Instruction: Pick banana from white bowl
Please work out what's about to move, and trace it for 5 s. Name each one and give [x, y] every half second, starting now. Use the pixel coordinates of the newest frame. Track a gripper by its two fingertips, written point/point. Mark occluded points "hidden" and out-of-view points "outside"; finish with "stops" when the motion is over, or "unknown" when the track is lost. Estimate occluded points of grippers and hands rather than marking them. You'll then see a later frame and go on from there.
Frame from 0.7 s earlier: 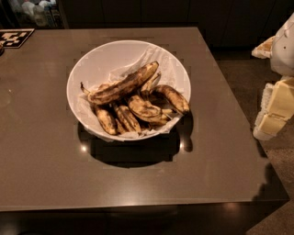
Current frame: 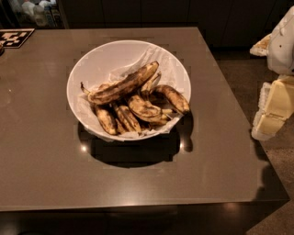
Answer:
robot gripper: [258, 137]/[252, 51] [241, 134]/[225, 42] [224, 131]/[199, 33] [203, 128]/[171, 27] [167, 115]/[140, 28] [146, 103]/[126, 31] [137, 103]/[119, 43] [132, 102]/[117, 58] [130, 100]/[118, 68] [130, 98]/[121, 76] [130, 97]/[122, 78]

